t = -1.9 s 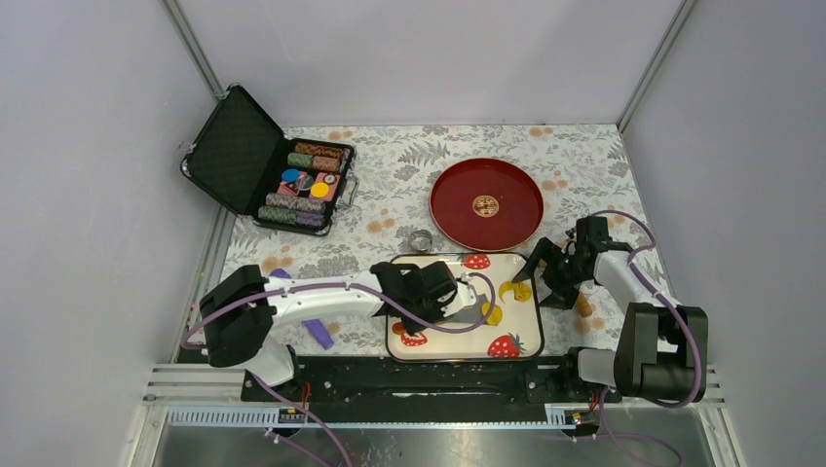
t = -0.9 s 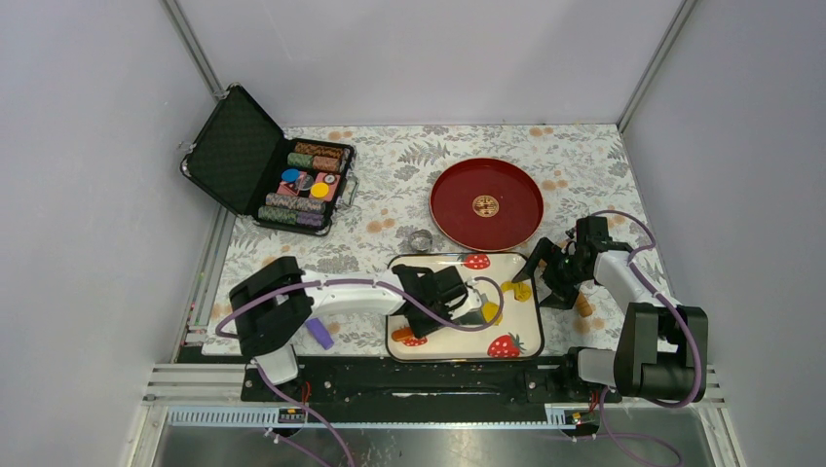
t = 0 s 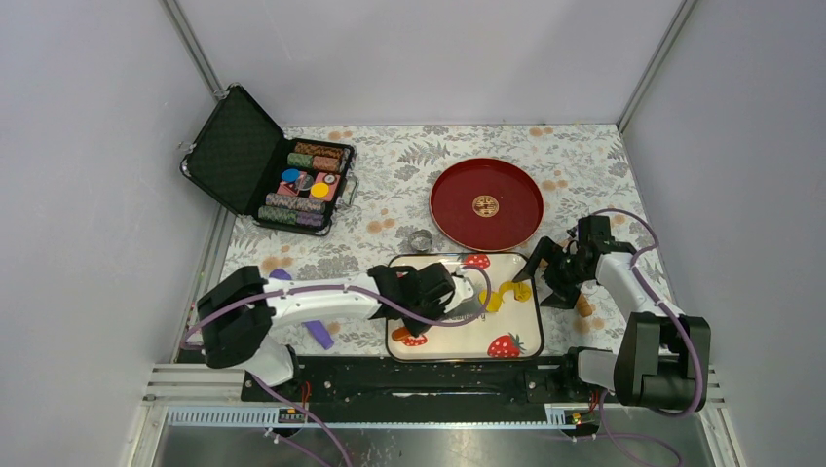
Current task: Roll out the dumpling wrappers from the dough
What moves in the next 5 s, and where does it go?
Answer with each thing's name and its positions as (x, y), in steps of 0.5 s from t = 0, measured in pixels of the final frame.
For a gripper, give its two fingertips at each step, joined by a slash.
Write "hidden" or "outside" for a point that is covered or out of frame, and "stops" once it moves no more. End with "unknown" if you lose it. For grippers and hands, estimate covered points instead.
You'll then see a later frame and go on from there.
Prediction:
metal spatula with wooden handle: (444, 316) (439, 296) (453, 247) (458, 216) (461, 209) (464, 209) (465, 211) (465, 214) (465, 214) (462, 213) (449, 211)
round yellow dough wrapper: (490, 301) (483, 278) (488, 223) (488, 192) (489, 191) (491, 199) (492, 203) stops
robot's left gripper: (422, 321)/(426, 327) (416, 305)/(421, 312) (426, 260)/(431, 266) (440, 230)/(445, 235) (441, 220)/(447, 224) (443, 218)/(449, 222) (443, 219)/(449, 223) (448, 222)/(453, 227) (448, 222)/(453, 227) (445, 223)/(451, 228) (436, 219)/(442, 223)
robot's right gripper: (514, 280)/(540, 302) (516, 272)/(543, 293) (511, 243)/(535, 261) (484, 206)/(496, 215) (470, 190)/(473, 193) (477, 200)/(480, 202) (480, 208)/(483, 210) (481, 207)/(485, 208) (484, 208)/(489, 210) stops

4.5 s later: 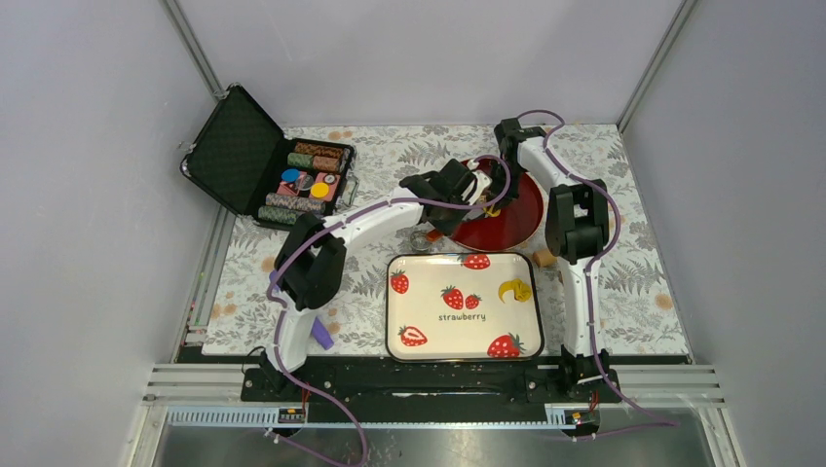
metal spatula with wooden handle: (462, 213) (447, 211) (415, 210) (377, 216) (364, 251) (364, 260) stops
robot's left gripper: (445, 223)/(450, 228) (434, 218)/(440, 222) (398, 216)/(405, 220) (358, 224)/(365, 225) (353, 261)/(360, 261) (355, 275)/(362, 275) (348, 277)/(371, 275) (322, 238)/(353, 228) (281, 237)/(320, 230) (286, 237)/(325, 232) (279, 240)/(316, 233)
robot's right gripper: (488, 210)/(493, 211) (487, 210)/(494, 212) (483, 202)/(514, 210) (496, 236)/(529, 248) (499, 273)/(531, 285) (500, 276)/(533, 288) (501, 279)/(534, 290) (503, 279)/(536, 289) (516, 265)/(551, 271) (534, 246)/(571, 251) (539, 244)/(574, 249)

